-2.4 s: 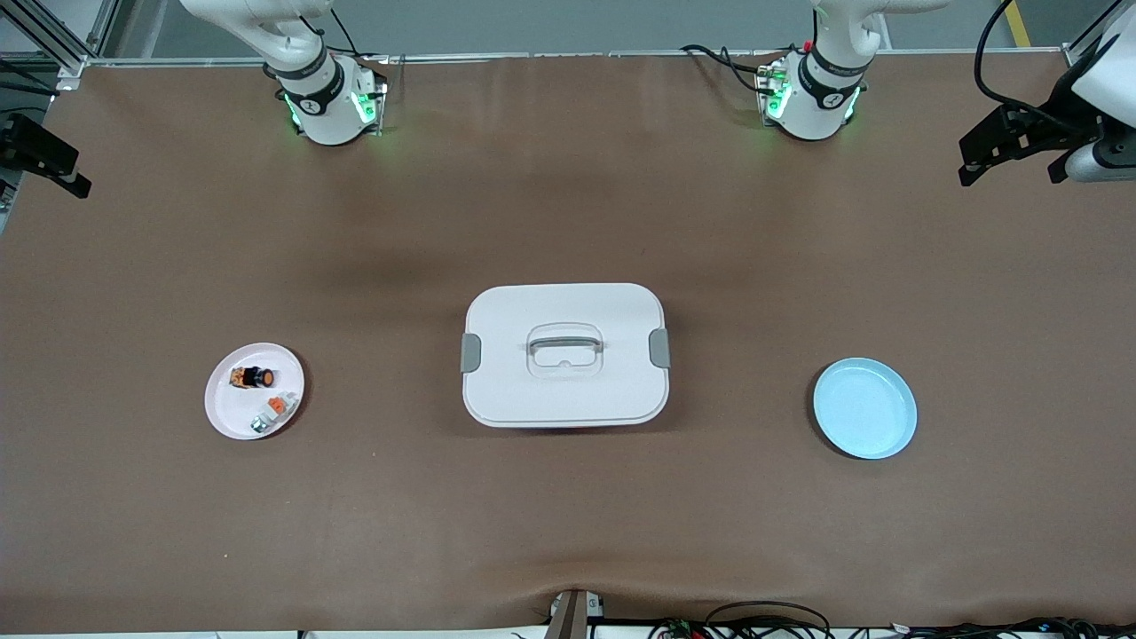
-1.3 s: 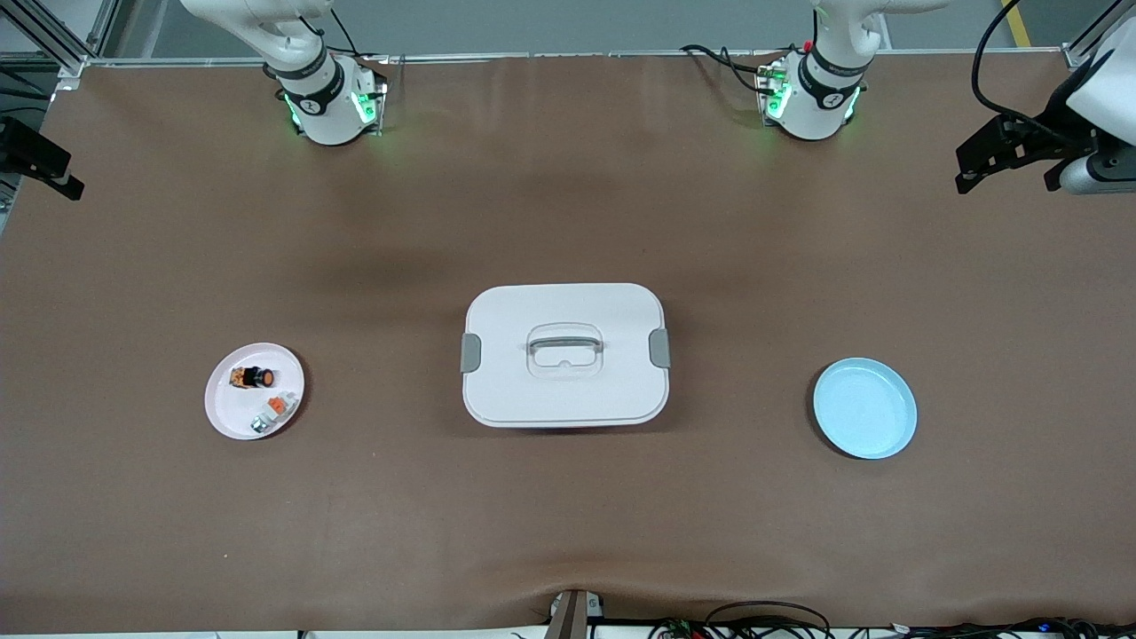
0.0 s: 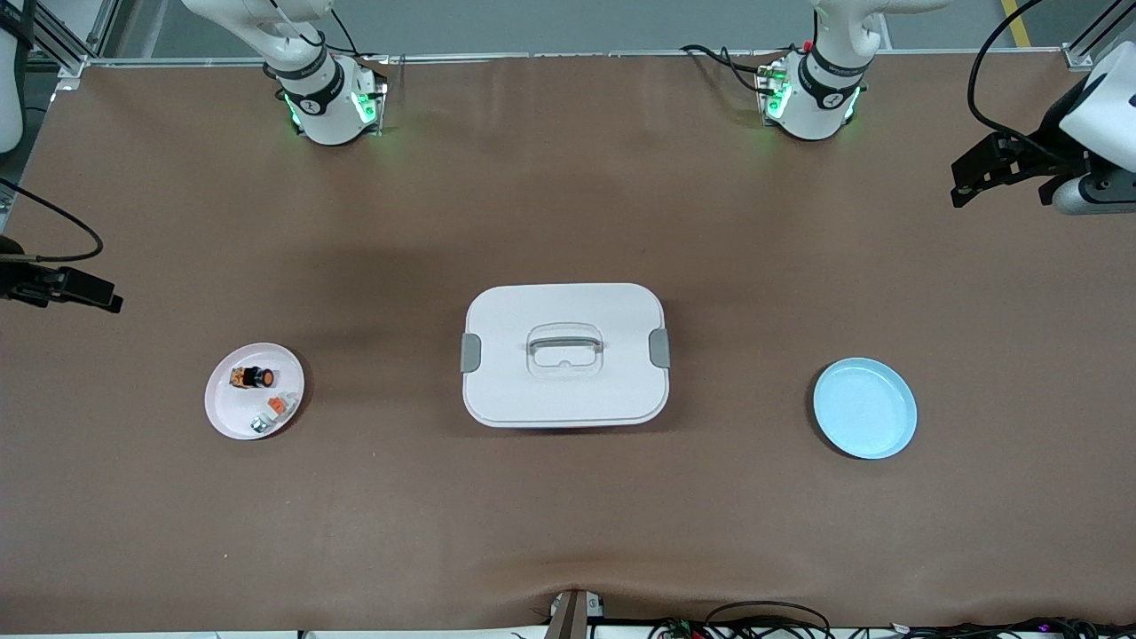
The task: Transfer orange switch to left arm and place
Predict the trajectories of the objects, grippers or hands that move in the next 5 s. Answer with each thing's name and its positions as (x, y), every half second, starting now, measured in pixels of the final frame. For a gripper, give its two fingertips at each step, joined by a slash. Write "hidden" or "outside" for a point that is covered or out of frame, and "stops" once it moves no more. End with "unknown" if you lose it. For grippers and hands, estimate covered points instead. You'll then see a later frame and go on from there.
robot's left gripper: (957, 201)/(1037, 199) (958, 203)/(1038, 201) (957, 203)/(1038, 201) (951, 218)/(1030, 216) (960, 217)/(1040, 215) (974, 214)/(1057, 212) (969, 215)/(1051, 213) (964, 217)/(1047, 216) (959, 220)/(1040, 220) stops
robot's right gripper: (49, 300)/(116, 305) (95, 315)/(159, 317) (127, 341)/(184, 345) (152, 350)/(204, 354) (169, 364)/(218, 369) (189, 378)/(236, 383) (211, 380)/(255, 385) (224, 380)/(268, 384) (226, 380)/(270, 382) (227, 379)/(271, 381) (235, 379)/(268, 380)

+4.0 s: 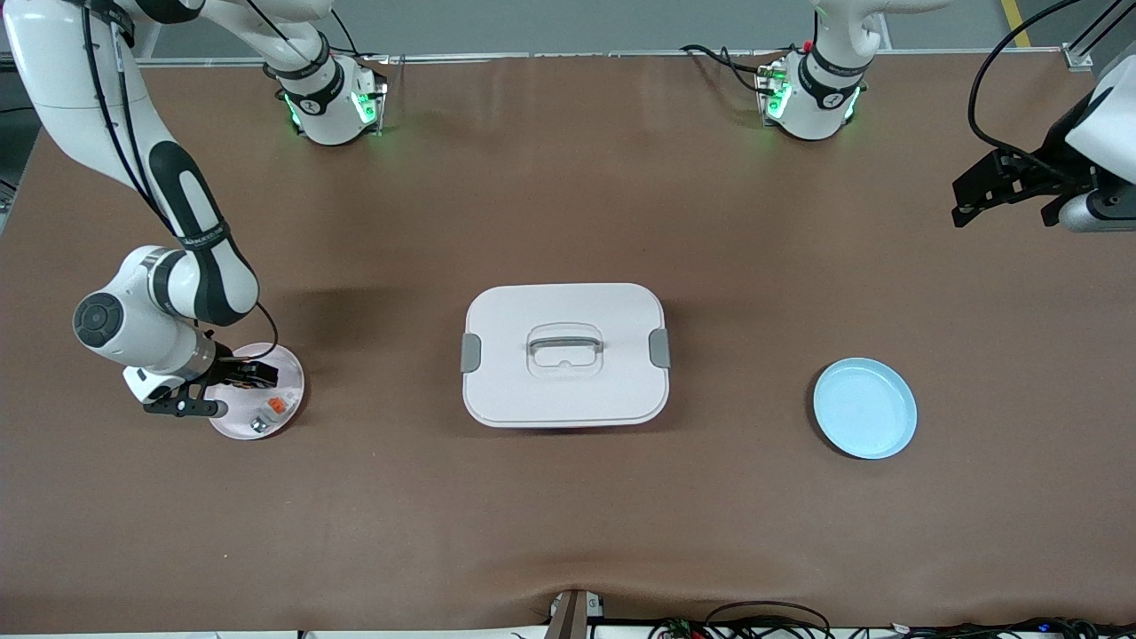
black and orange switch: (252, 376) (252, 376) (252, 376) (263, 369) (282, 356) (313, 344) (370, 331) (424, 314) (483, 296) (535, 288) (568, 282)
robot's left gripper: (959, 220)/(1040, 220) (958, 221)/(1040, 220) (954, 220)/(1035, 220) (952, 221)/(1033, 221) (952, 221)/(1033, 221) (944, 230)/(1023, 230) (925, 237)/(1003, 239) (906, 245)/(983, 249) (862, 253)/(935, 262) (746, 271)/(812, 279) (682, 269)/(741, 280)
robot's right gripper: (226, 380)/(270, 382) (227, 379)/(271, 381) (235, 379)/(268, 380) (245, 371)/(276, 374) (253, 349)/(282, 361) (300, 331)/(330, 352) (362, 314)/(385, 347) (423, 291)/(441, 332) (476, 276)/(488, 323) (538, 264)/(544, 313) (574, 255)/(576, 305)

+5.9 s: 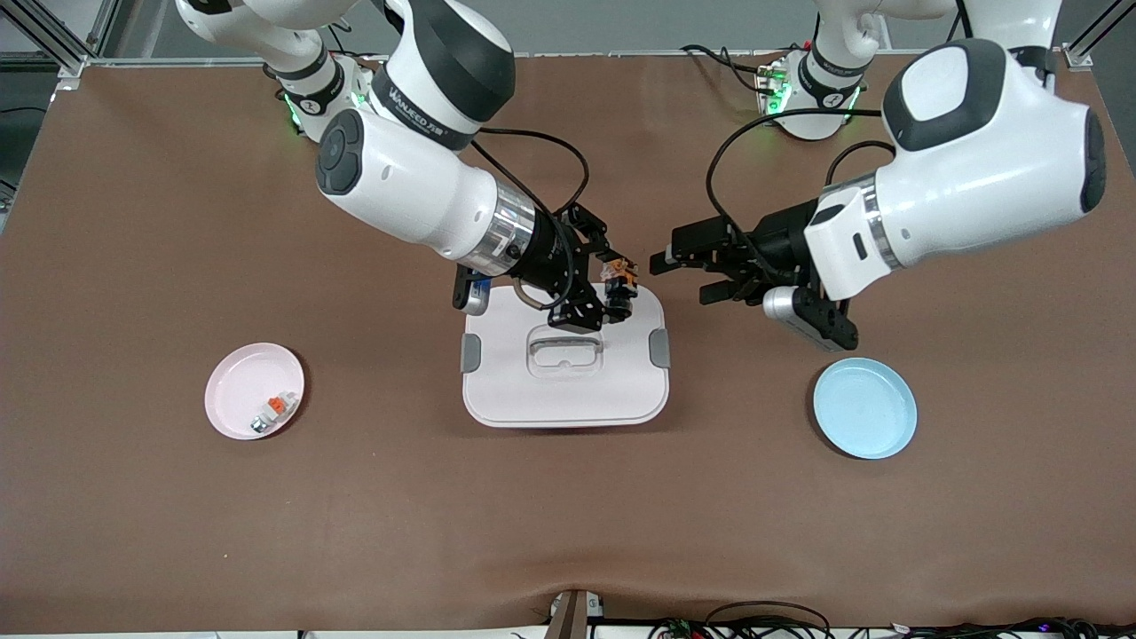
black and orange switch: (619, 288) (621, 285) (623, 284) (625, 284) (627, 284) (646, 289) (687, 298) (818, 324) (872, 363) (897, 402) (881, 412)
robot's left gripper: (654, 266)/(700, 294) (638, 291)/(680, 317) (610, 289)/(649, 313) (605, 282)/(637, 301) (615, 258)/(633, 270) (621, 261)/(636, 270) (674, 277)/(689, 285) (808, 305)/(825, 309) (860, 354)/(879, 356) (883, 393)/(902, 393) (868, 404)/(885, 403)
robot's right gripper: (622, 266)/(619, 316) (625, 264)/(623, 315) (627, 262)/(625, 312) (628, 262)/(626, 312) (630, 259)/(629, 310) (634, 260)/(633, 310) (630, 253)/(627, 319) (626, 254)/(625, 320) (560, 260)/(590, 310) (450, 278)/(503, 307) (345, 298)/(410, 309)

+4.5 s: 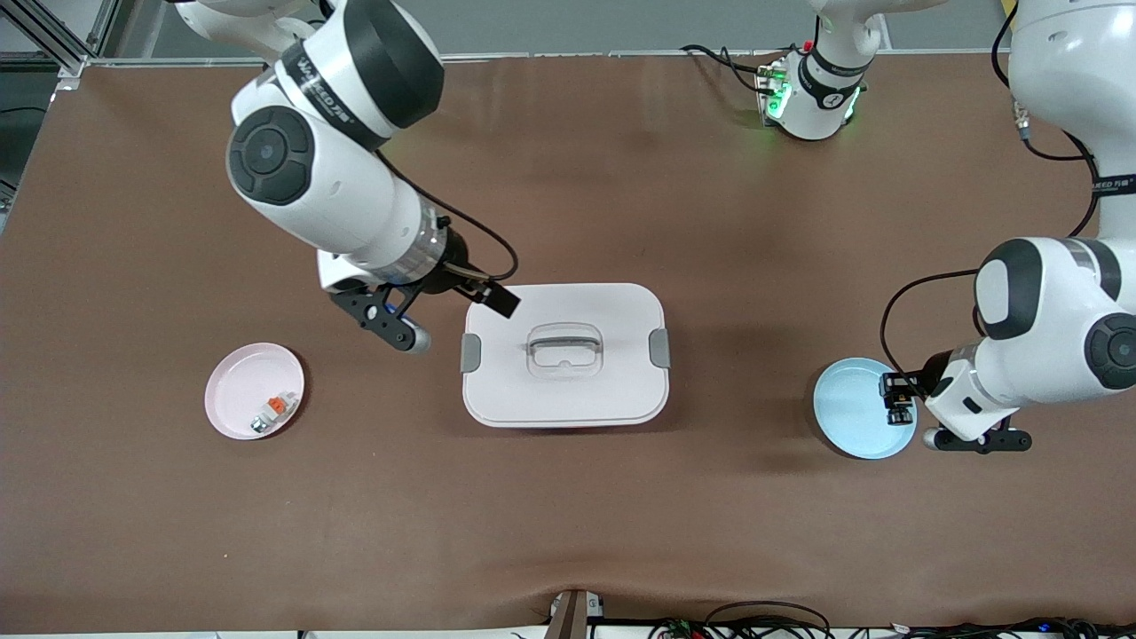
black and orange switch: (898, 401) (882, 412) (866, 410) stops
robot's left gripper: (883, 390)/(902, 390) (870, 404)/(887, 404) (856, 404)/(873, 404) (850, 408)/(888, 407) (908, 404)/(964, 401) (949, 402)/(1010, 397) (970, 381)/(1036, 375) (983, 362)/(1053, 356) (984, 361)/(1053, 355) (988, 359)/(1058, 354) (998, 333)/(1074, 328)
robot's right gripper: (459, 275)/(510, 306) (354, 296)/(417, 309) (236, 322)/(306, 321) (128, 337)/(201, 334) (61, 325)/(136, 327) (2, 300)/(80, 306) outside/(71, 293) outside/(61, 263) outside/(58, 261) outside/(67, 239) outside/(71, 220)

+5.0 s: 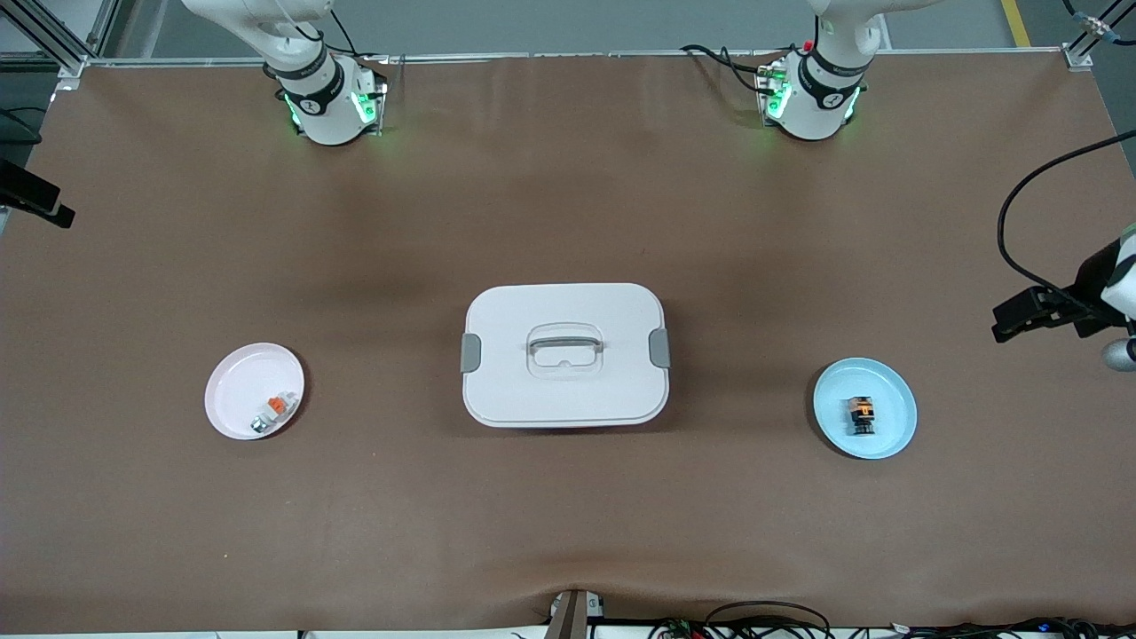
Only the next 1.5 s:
robot's left gripper: (1000, 336)/(1075, 331) (985, 301)/(1063, 299) (983, 260)/(1063, 259) (951, 216)/(1031, 218)

